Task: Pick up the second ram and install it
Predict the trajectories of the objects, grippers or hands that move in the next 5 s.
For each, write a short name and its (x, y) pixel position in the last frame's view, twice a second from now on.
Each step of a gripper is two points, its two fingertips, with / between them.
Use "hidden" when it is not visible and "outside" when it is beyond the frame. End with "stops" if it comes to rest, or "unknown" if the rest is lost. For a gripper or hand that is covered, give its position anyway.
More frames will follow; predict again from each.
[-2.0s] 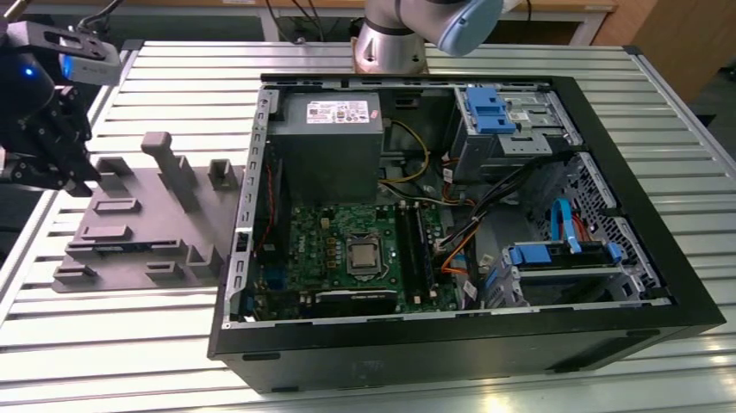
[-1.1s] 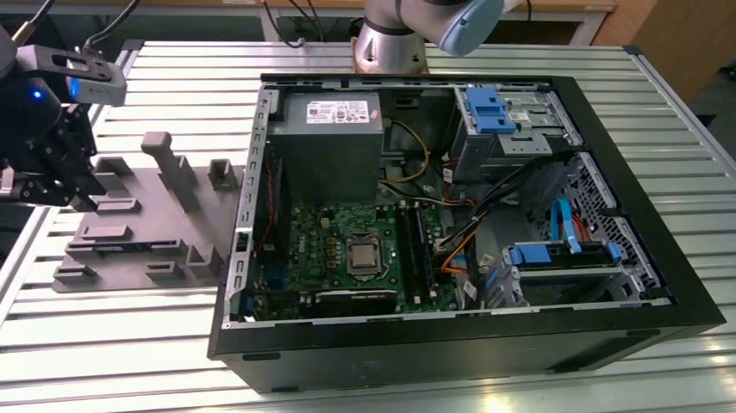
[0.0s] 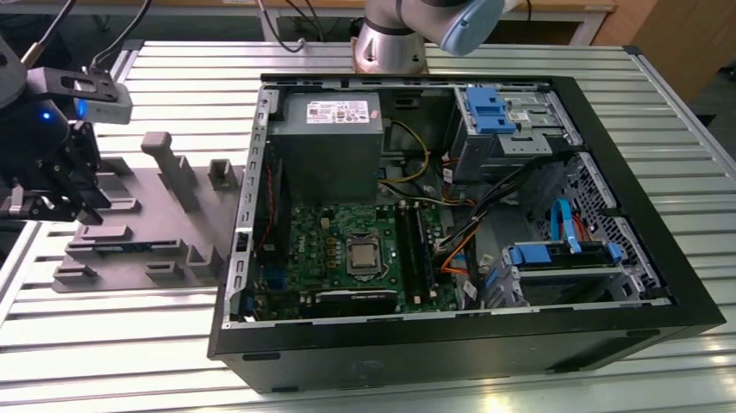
gripper: (101, 210)/(94, 225) (104, 214)/(97, 229) (106, 218)/(99, 233) (108, 222)/(102, 237) (111, 226)/(105, 241) (114, 231)/(107, 245) (116, 234)/(110, 249) (118, 236)/(111, 250) (119, 237)/(113, 252) stops

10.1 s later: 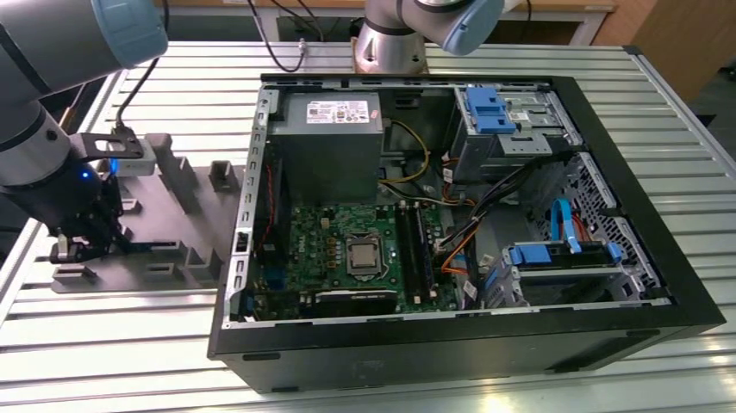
RAM stick: (124, 248) (122, 245) (119, 242) (117, 239) (114, 237) (112, 236) (111, 234) (111, 233) (109, 231) stops
gripper: (121, 250)/(121, 253) (121, 250)/(120, 253) (117, 246)/(116, 249) (113, 242)/(112, 245) (109, 238)/(108, 241) (109, 237)/(107, 240) (108, 237)/(107, 240) (107, 236)/(106, 239) (106, 235)/(105, 238) stops

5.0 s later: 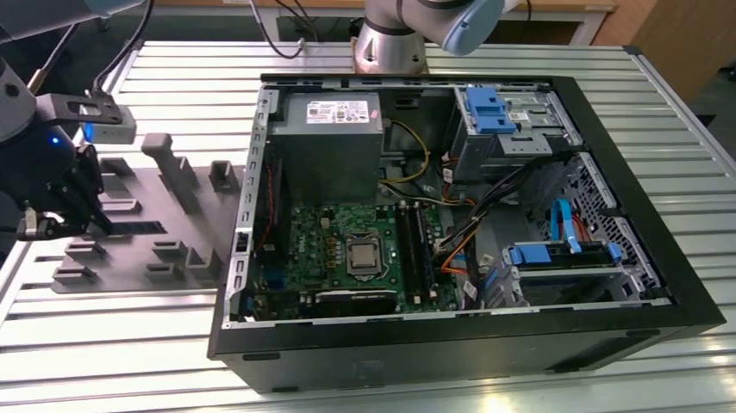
RAM stick: (106, 228) (104, 227) (103, 226) (102, 225) (101, 223) (100, 222) (99, 220) (97, 218) (96, 216) (94, 214) (91, 211)
gripper: (103, 231)/(101, 234) (101, 230)/(100, 233) (100, 229)/(99, 232) (99, 228)/(98, 230) (97, 226)/(96, 229) (96, 224)/(94, 227) (94, 223)/(93, 226) (93, 222)/(92, 225) (91, 220)/(90, 223) (89, 218)/(88, 221) (87, 215)/(85, 218)

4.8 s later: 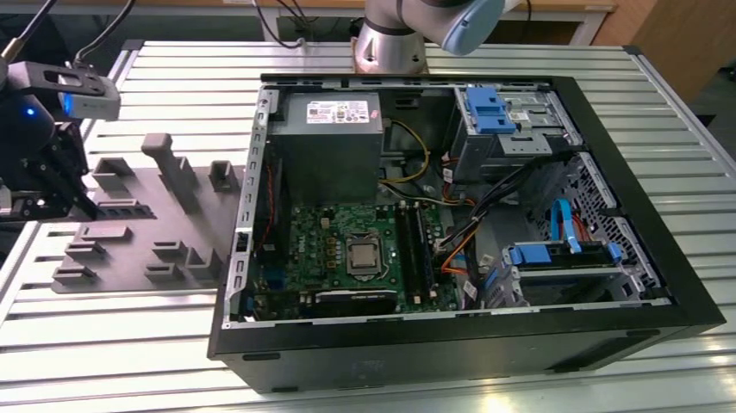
RAM stick: (92, 212) (90, 210) (88, 208) (85, 205) (84, 203) (82, 201) (80, 198) (77, 195) (75, 193) (73, 190) (71, 187)
gripper: (88, 216)/(86, 219) (85, 214)/(84, 217) (83, 211)/(81, 214) (80, 209)/(79, 212) (78, 207)/(77, 210) (76, 205)/(75, 208) (73, 202)/(72, 205) (70, 199)/(69, 202) (68, 197)/(67, 200) (66, 195)/(65, 198) (64, 192)/(62, 195)

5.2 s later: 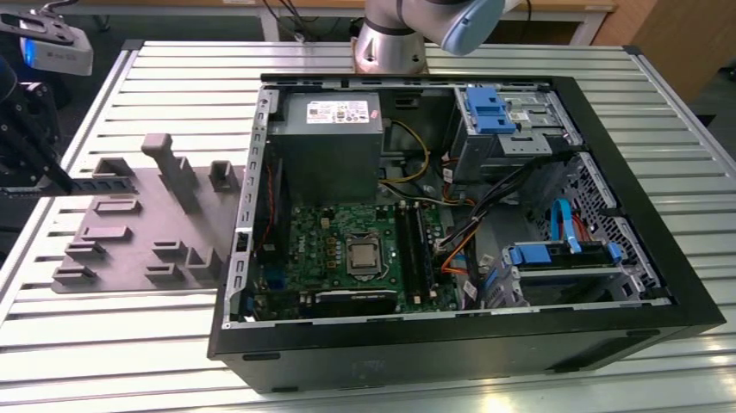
RAM stick: (69, 186) (63, 181) (58, 176) (51, 169) (45, 161) (39, 153) (33, 145) (28, 138) (28, 136) stops
gripper: (62, 190)/(61, 193) (58, 185)/(56, 188) (52, 180)/(50, 183) (46, 173)/(44, 177) (39, 166)/(37, 169) (32, 158)/(30, 162) (24, 150)/(22, 153) (15, 141)/(12, 144) stops

